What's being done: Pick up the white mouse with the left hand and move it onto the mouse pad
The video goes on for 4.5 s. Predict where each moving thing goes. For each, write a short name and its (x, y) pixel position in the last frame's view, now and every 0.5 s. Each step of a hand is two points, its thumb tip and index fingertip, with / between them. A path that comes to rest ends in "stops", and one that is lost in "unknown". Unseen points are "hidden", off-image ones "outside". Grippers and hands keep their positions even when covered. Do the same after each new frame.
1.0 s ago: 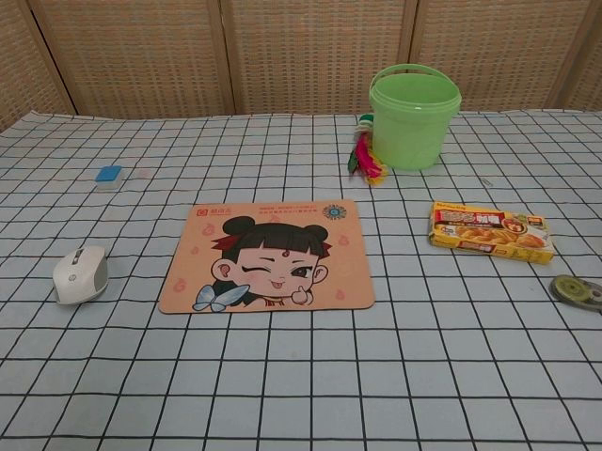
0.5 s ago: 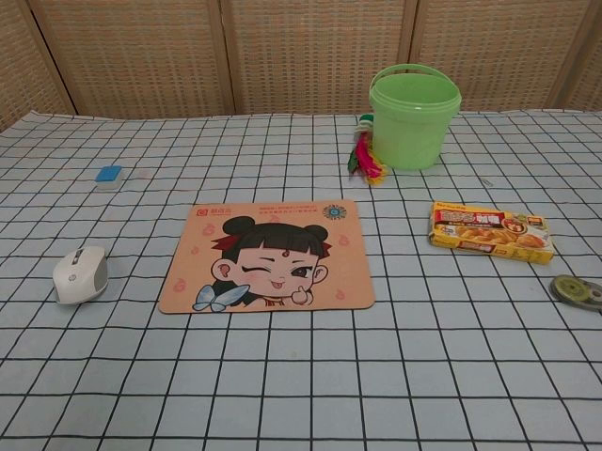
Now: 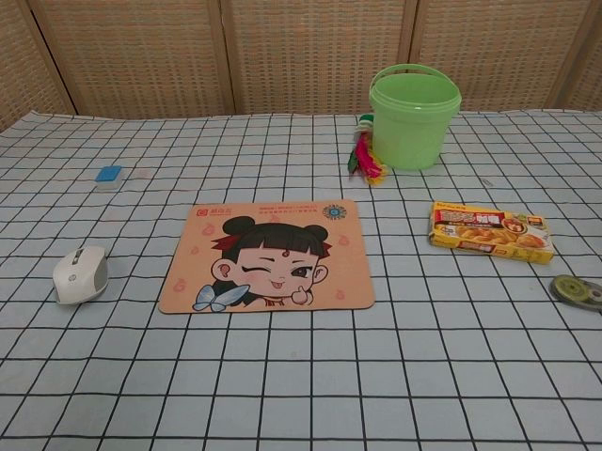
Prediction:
white computer mouse: (81, 275) (81, 275) (81, 275) (81, 275) (81, 275) (90, 258) (132, 226) (240, 225) (232, 243) (229, 250)
left robot hand: outside outside (0, 238)/(69, 183) (8, 288)/(106, 233) (50, 305)/(132, 254) (73, 288)/(119, 256) (118, 255)/(162, 222) (231, 253)/(266, 224) (210, 255)/(278, 197) (126, 235)/(198, 141)

